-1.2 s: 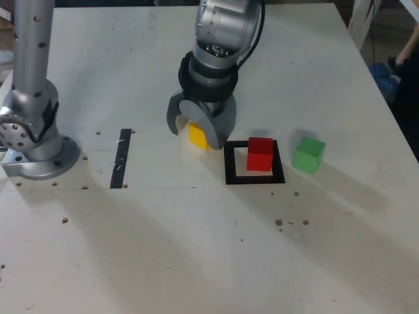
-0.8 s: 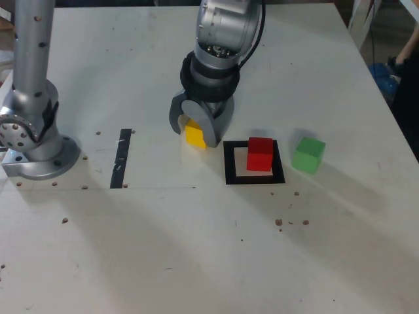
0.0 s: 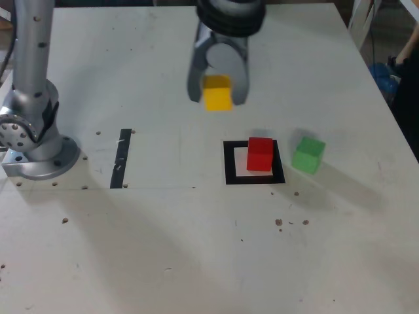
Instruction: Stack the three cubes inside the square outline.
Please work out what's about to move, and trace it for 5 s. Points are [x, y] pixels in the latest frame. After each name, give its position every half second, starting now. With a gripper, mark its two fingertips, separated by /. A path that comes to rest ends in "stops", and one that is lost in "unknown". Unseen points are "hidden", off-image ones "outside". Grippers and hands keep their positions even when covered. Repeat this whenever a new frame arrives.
yellow cube: [217, 93] [245, 107] [255, 121] [258, 130] [260, 132] [260, 135] [260, 137] [260, 137] [259, 137] stops
gripper: [218, 97]/[206, 95] [246, 110]/[234, 108] [255, 127]/[243, 124] [255, 138]/[243, 134] [271, 141]/[246, 134] [282, 148]/[245, 137] [295, 140]/[240, 125] [350, 115]/[286, 97] [361, 149]/[303, 121] [340, 174]/[288, 143] [333, 177]/[296, 155]

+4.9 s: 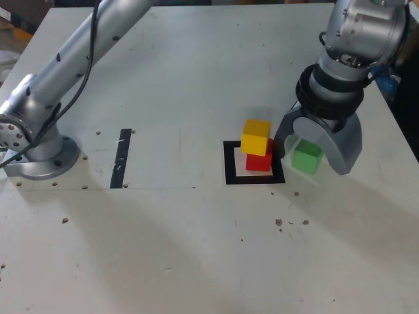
green cube: [308, 155] [314, 159] [316, 160] [289, 132] [261, 104] [252, 104] [253, 109] [255, 113] [257, 117] stops
gripper: [337, 179]/[293, 153] [321, 171]/[303, 162] [314, 169]/[305, 165] [323, 115]/[321, 115] [252, 103]/[250, 102] [244, 112]/[241, 112] [253, 122]/[244, 119] [278, 137]/[240, 125] [300, 139]/[240, 122] [290, 110]/[224, 96] [205, 92]/[142, 82]

